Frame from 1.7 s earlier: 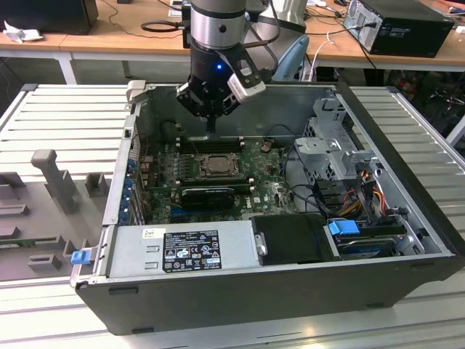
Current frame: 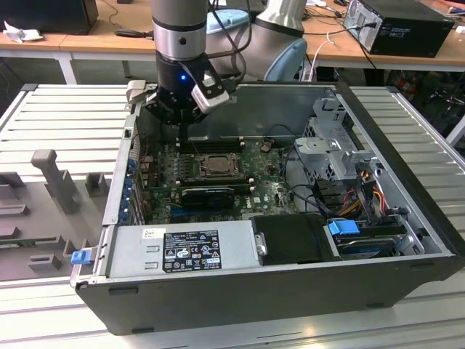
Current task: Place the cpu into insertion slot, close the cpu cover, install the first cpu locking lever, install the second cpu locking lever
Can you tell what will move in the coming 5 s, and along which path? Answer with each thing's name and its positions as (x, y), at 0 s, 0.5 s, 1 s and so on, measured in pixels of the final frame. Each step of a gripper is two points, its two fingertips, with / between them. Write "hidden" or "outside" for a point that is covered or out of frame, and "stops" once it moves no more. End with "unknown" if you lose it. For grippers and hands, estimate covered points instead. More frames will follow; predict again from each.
first metal CPU locking lever: (194, 146) (194, 146) (194, 146) (194, 146) (195, 146) (196, 146) (198, 145) (201, 145) (210, 146) (215, 147) (215, 147)
gripper: (184, 138)/(184, 138) (181, 140)/(181, 140) (180, 138)/(180, 138) (180, 138)/(180, 138) (182, 138)/(182, 138) (187, 138)/(187, 138) (192, 138)/(192, 138) (195, 138)/(195, 138) (198, 138)/(198, 138) (208, 138)/(207, 138) (211, 140)/(210, 140)

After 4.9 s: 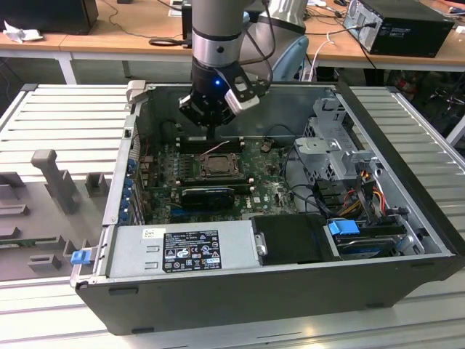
gripper: (210, 139)/(210, 139) (213, 142)/(212, 142) (214, 142)/(213, 142) (215, 142)/(214, 142) (217, 143)/(217, 144) (217, 143)/(216, 143) (217, 144)/(216, 144) (217, 144)/(217, 144) (219, 144)/(219, 144) stops

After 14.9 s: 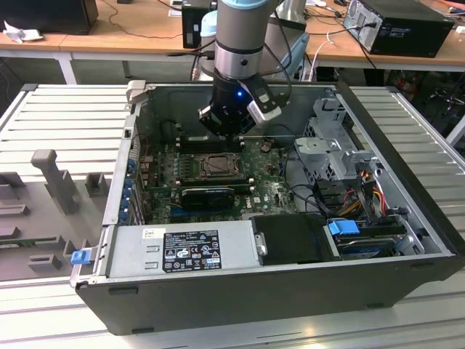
gripper: (228, 148)/(227, 148) (228, 145)/(228, 145) (228, 142)/(228, 142) (228, 138)/(228, 138) (229, 133)/(229, 133) (229, 134)/(229, 134) (229, 133)/(229, 133) (230, 140)/(230, 140) (232, 152)/(231, 152) (232, 155)/(231, 155) (232, 161)/(232, 161)

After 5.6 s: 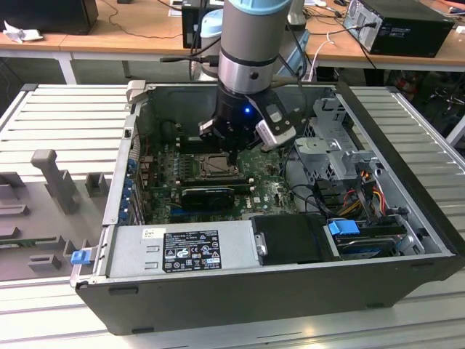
gripper: (232, 163)/(231, 163) (230, 168)/(230, 168) (229, 168)/(228, 168) (228, 169)/(228, 169) (228, 171)/(227, 171) (226, 172)/(226, 172) (221, 168)/(221, 168) (214, 171)/(214, 171) (210, 175)/(210, 175) (205, 178)/(204, 178) (202, 182)/(202, 182)

